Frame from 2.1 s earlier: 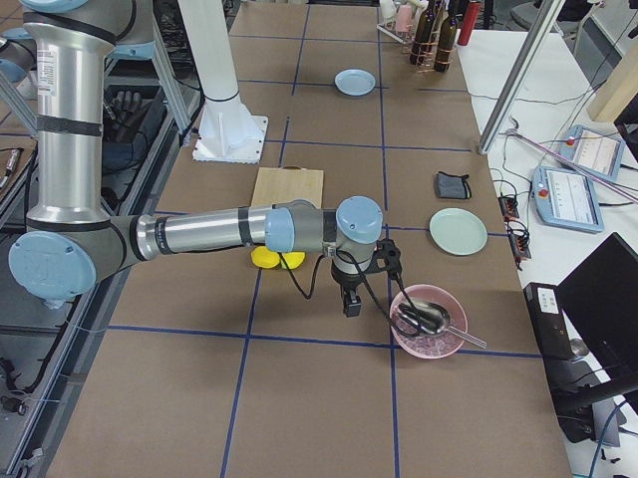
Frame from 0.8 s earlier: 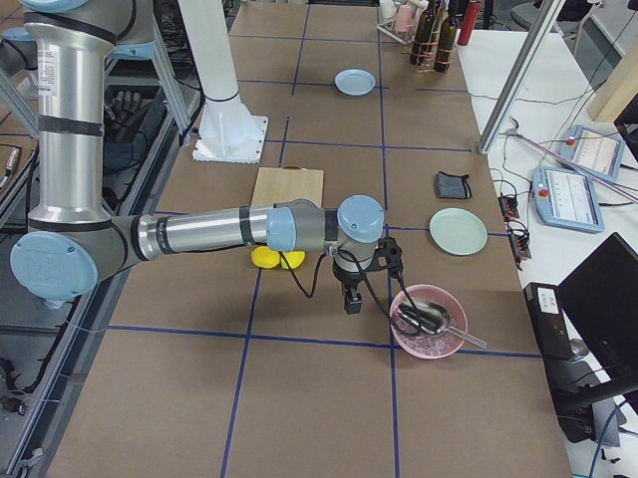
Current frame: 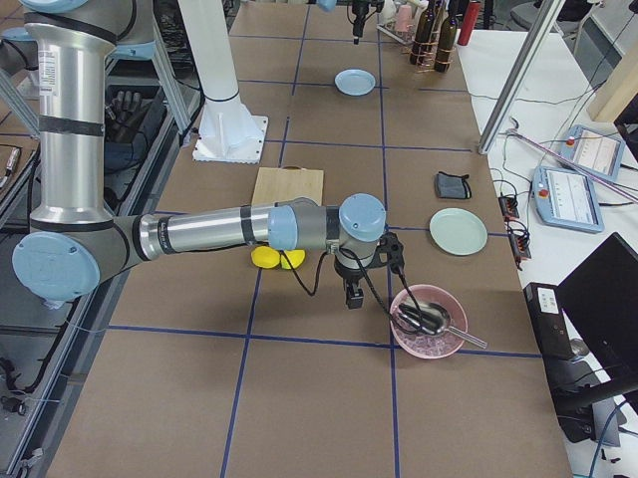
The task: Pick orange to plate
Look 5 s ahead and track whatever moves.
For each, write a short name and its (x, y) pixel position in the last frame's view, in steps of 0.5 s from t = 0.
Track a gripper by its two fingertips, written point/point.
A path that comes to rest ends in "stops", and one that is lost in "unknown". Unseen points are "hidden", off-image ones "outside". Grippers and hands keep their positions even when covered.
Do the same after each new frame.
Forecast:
light blue plate: (355, 82) (355, 82) (355, 82) (355, 84) (354, 93) (353, 115) (351, 131) (350, 138) (349, 146) stops
left gripper: (355, 308)/(355, 301) (354, 308)/(354, 301) (354, 309)/(354, 302) (353, 308)/(353, 301) (354, 304)/(353, 297) (359, 293)/(357, 286) (362, 275)/(359, 268) (363, 243)/(360, 237) (364, 212)/(361, 206) (366, 215)/(361, 208) (366, 218)/(361, 209)
right gripper: (356, 44)/(357, 41) (356, 58)/(357, 55) (357, 72)/(357, 68) (356, 74)/(356, 71) (355, 83)/(355, 80) (352, 102)/(352, 100) (350, 116)/(350, 113) (349, 121)/(349, 116) stops

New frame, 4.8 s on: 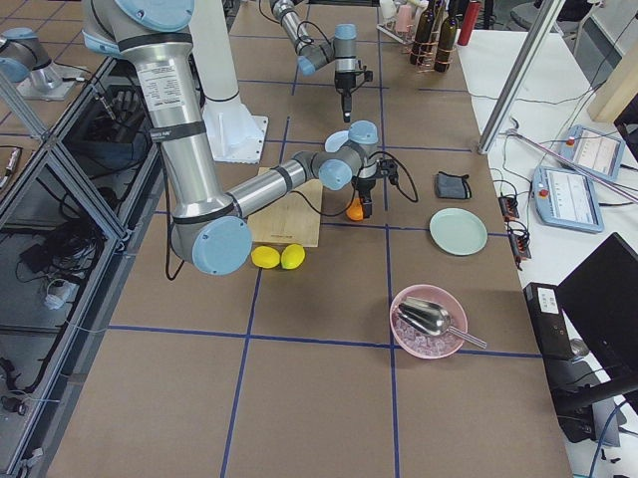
orange: (357, 210) (357, 210) (357, 210) (356, 204) (354, 170) (352, 136) (350, 129) (349, 134) (348, 142) stops
left gripper: (367, 217)/(361, 209) (364, 219)/(360, 208) (361, 220)/(359, 207) (358, 214)/(358, 200) (353, 180)/(357, 167) (348, 146)/(355, 134) (346, 138)/(353, 127) (344, 142)/(352, 132) (344, 149)/(352, 139) stops
right gripper: (347, 122)/(347, 117) (346, 121)/(346, 116) (345, 120)/(345, 115) (346, 115)/(346, 111) (353, 95)/(354, 90) (360, 74)/(361, 70) (362, 68)/(364, 64) stops

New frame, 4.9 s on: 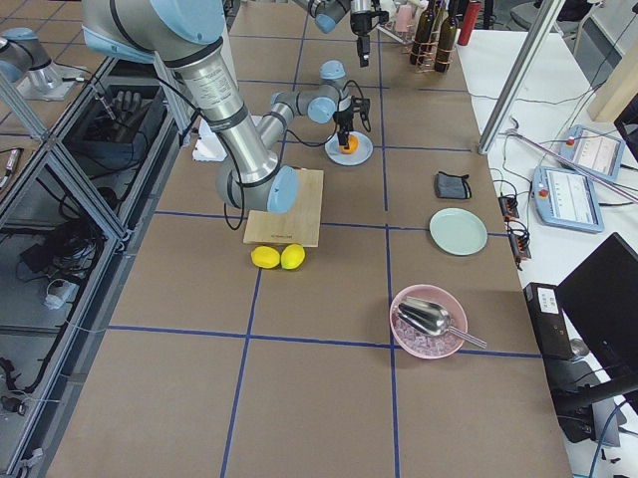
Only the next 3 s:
left gripper: (344, 148)/(350, 136) (347, 152)/(348, 143) (359, 210)/(359, 202) (374, 276)/(371, 269) (381, 321)/(377, 314) (376, 329)/(373, 322) (370, 337)/(368, 330)
right gripper: (363, 67)/(365, 63) (366, 52)/(367, 48) outside outside outside outside outside

